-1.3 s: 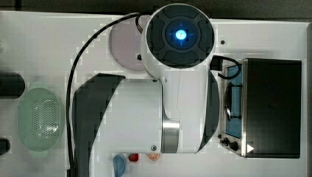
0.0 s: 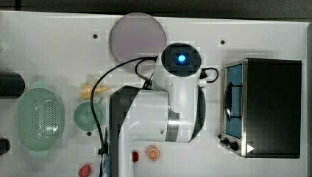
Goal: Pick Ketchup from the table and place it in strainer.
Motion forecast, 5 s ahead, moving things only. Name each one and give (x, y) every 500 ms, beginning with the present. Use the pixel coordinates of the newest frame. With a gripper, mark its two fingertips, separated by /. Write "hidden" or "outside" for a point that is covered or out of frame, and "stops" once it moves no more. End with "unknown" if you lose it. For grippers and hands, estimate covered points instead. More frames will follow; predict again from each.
red ketchup bottle: hidden hidden hidden (155, 105) (155, 103) (129, 106) (89, 110) (49, 115) (41, 123) (43, 123) hidden
gripper: (176, 107)/(152, 97) (171, 106)/(147, 106) (170, 100)/(149, 102) (165, 108)/(147, 110) (163, 104)/(149, 106) (169, 106)/(152, 108) (134, 84)/(112, 85) (60, 116)/(40, 117) (32, 135)/(6, 134) (53, 131)/(29, 125) (92, 113)/(66, 95)

